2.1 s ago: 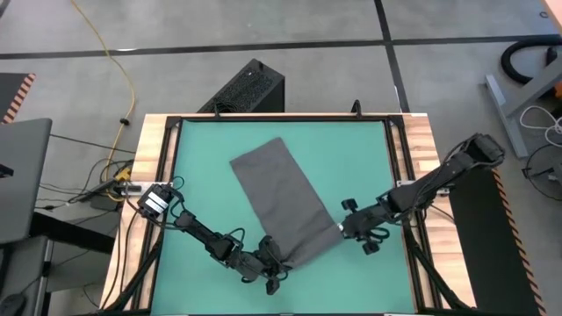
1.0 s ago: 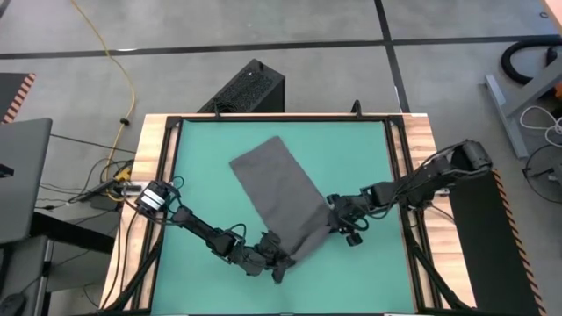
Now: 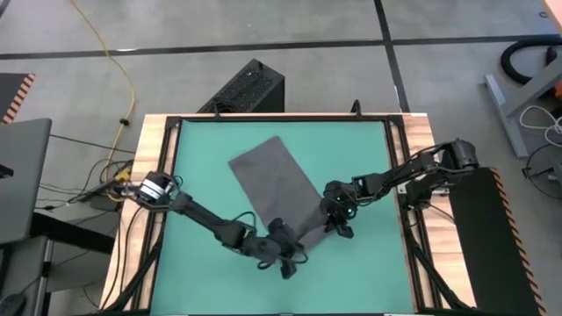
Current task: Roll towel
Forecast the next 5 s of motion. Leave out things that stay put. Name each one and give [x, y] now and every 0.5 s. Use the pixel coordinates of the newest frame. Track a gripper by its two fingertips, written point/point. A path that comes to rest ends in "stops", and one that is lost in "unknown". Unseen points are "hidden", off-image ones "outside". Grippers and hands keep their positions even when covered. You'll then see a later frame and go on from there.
grey towel: [280, 197] [282, 196] [288, 195] [293, 206] [292, 214] [291, 215] [289, 215] [286, 214] [284, 212] [286, 207] [287, 205]
robot's left gripper: [306, 247]/[306, 248] [298, 247]/[298, 247] [297, 249]/[297, 249] [298, 261]/[298, 261] [293, 278]/[293, 278] [290, 284]/[290, 284] [289, 281]/[289, 281] [291, 281]/[291, 281] [292, 282]/[292, 282] [292, 282]/[292, 282] [295, 275]/[295, 275]
robot's right gripper: [327, 231]/[326, 230] [328, 232]/[328, 229] [334, 236]/[330, 225] [315, 223]/[310, 210] [284, 217]/[282, 204] [280, 213]/[278, 200] [312, 228]/[307, 215] [310, 211]/[309, 197] [308, 205]/[307, 191] [311, 205]/[310, 191] [339, 238]/[334, 223]

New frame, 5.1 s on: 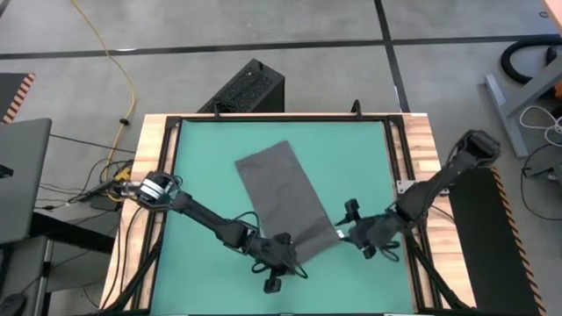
robot's left gripper: [297, 275]/[297, 275] [289, 274]/[289, 276] [290, 263]/[289, 278] [277, 256]/[281, 271] [279, 257]/[285, 271] [286, 267]/[286, 268] [302, 272]/[302, 272] [304, 280]/[304, 280] [302, 278]/[302, 278] [293, 269]/[294, 276] [297, 265]/[297, 274]
robot's right gripper: [340, 240]/[335, 225] [337, 246]/[331, 233] [334, 248]/[328, 234] [332, 247]/[327, 233] [332, 247]/[327, 234] [332, 249]/[327, 235] [337, 250]/[331, 236] [342, 254]/[336, 241] [341, 250]/[340, 248] [342, 242]/[342, 240] [340, 238]/[341, 236]

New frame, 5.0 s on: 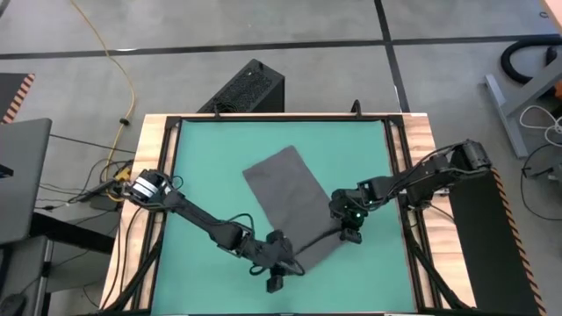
grey towel: [296, 209] [296, 209] [296, 210] [294, 213] [297, 216] [299, 224] [299, 224] [297, 221] [300, 221] [304, 221] [305, 218]
robot's left gripper: [297, 265]/[297, 274] [299, 245]/[301, 253] [305, 250]/[307, 258] [305, 261]/[307, 267] [306, 265]/[306, 265] [296, 275]/[296, 275] [295, 275]/[295, 275] [295, 272]/[295, 273] [294, 270]/[294, 273] [297, 258]/[297, 267] [302, 258]/[302, 262]
robot's right gripper: [340, 238]/[341, 236] [341, 238]/[341, 236] [341, 237]/[341, 236] [340, 239]/[340, 235] [351, 235]/[350, 227] [358, 253]/[349, 244] [352, 259]/[345, 250] [348, 254]/[346, 251] [349, 261]/[348, 259] [347, 263]/[347, 262] [343, 258]/[343, 257]

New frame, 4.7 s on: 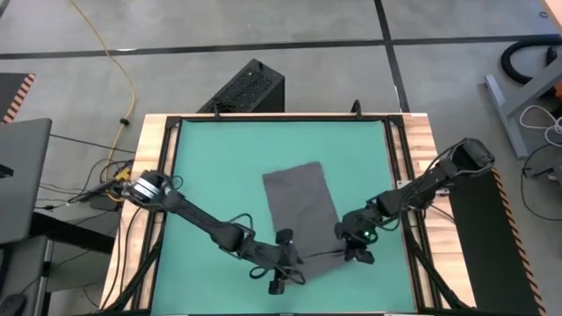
grey towel: [306, 221] [305, 216] [304, 212] [305, 208] [304, 208] [304, 209] [304, 211] [304, 212] [305, 215] [314, 219] [312, 219]
robot's left gripper: [305, 263]/[304, 272] [301, 260]/[300, 262] [298, 247]/[298, 247] [306, 250]/[306, 250] [297, 245]/[297, 245] [292, 249]/[292, 249] [291, 252]/[291, 252] [290, 255]/[290, 255] [302, 244]/[302, 244] [309, 257]/[309, 257] [313, 250]/[313, 250]
robot's right gripper: [345, 261]/[345, 260] [339, 248]/[339, 247] [337, 234]/[337, 233] [337, 231]/[338, 230] [333, 233]/[334, 230] [346, 237]/[345, 229] [347, 252]/[341, 242] [337, 247]/[334, 238] [341, 254]/[341, 253] [345, 256]/[345, 255] [349, 254]/[349, 254]

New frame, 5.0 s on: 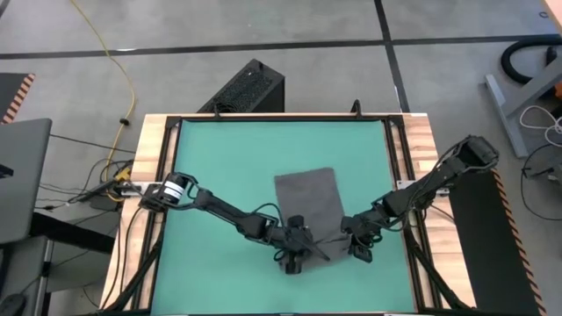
grey towel: [312, 219] [313, 219] [310, 221] [297, 226] [292, 220] stops
robot's left gripper: [313, 250]/[313, 250] [317, 244]/[317, 244] [313, 252]/[313, 252] [309, 260]/[309, 260] [306, 254]/[306, 254] [314, 243]/[314, 243] [311, 245]/[311, 245] [303, 244]/[303, 244] [297, 244]/[297, 244] stops
robot's right gripper: [349, 254]/[349, 254] [349, 255]/[349, 254] [346, 251]/[346, 250] [337, 232]/[338, 231] [332, 231]/[333, 231] [331, 232]/[331, 231] [330, 232]/[331, 231] [329, 233]/[330, 228] [344, 240]/[338, 232] [331, 241]/[325, 233] [328, 241]/[325, 235]

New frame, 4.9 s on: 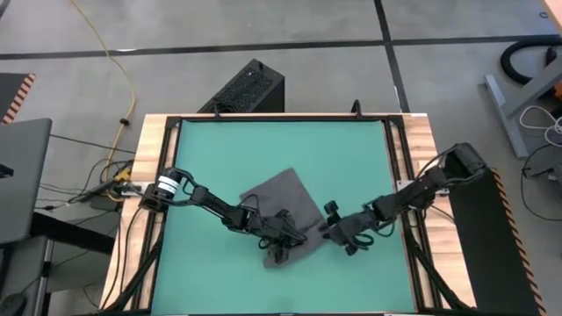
grey towel: [287, 217] [295, 223] [302, 230] [305, 229] [301, 226] [301, 226] [301, 226] [302, 229] [303, 239] [302, 236] [299, 232]
robot's left gripper: [297, 246]/[297, 246] [305, 243]/[305, 243] [317, 257]/[317, 257] [310, 254]/[310, 254] [305, 250]/[305, 250] [305, 250]/[305, 250] [305, 251]/[305, 251] [305, 254]/[305, 254] [313, 256]/[313, 256] [313, 254]/[313, 254] [317, 259]/[317, 259]
robot's right gripper: [325, 238]/[321, 230] [338, 255]/[338, 254] [340, 258]/[340, 257] [345, 255]/[343, 251] [350, 262]/[345, 256] [350, 264]/[342, 251] [339, 255]/[333, 242] [341, 257]/[341, 255] [340, 258]/[340, 257] [335, 252]/[335, 251] [333, 246]/[333, 245]

